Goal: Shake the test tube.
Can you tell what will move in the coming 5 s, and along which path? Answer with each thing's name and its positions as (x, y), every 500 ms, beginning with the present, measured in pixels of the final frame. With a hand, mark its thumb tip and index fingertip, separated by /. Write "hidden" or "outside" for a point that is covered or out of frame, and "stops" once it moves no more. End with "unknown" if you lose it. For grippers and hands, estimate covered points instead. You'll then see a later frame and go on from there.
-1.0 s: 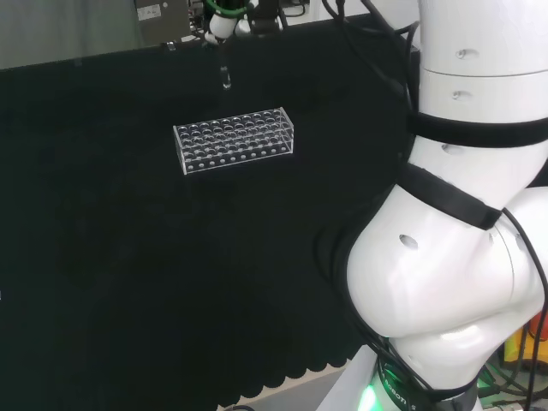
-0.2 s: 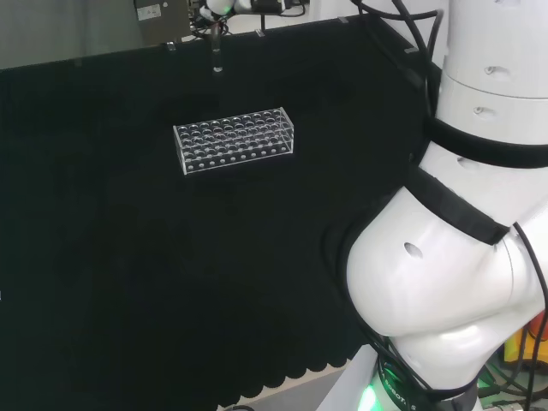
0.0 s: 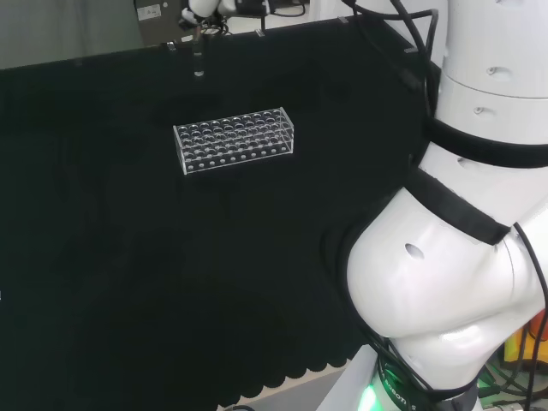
clear glass test tube: (198, 51) (152, 61) (198, 65) (281, 58) (313, 50) (257, 57) (205, 62) (178, 65) (244, 59) (285, 53) (283, 55)
white and black robot hand: (197, 23)/(188, 23) (148, 32)/(140, 34) (196, 36)/(188, 34) (277, 29)/(268, 30) (307, 22)/(299, 23) (252, 28)/(243, 27) (200, 32)/(192, 32) (173, 35)/(165, 36) (238, 30)/(230, 29) (279, 25)/(271, 26) (277, 27)/(267, 28)

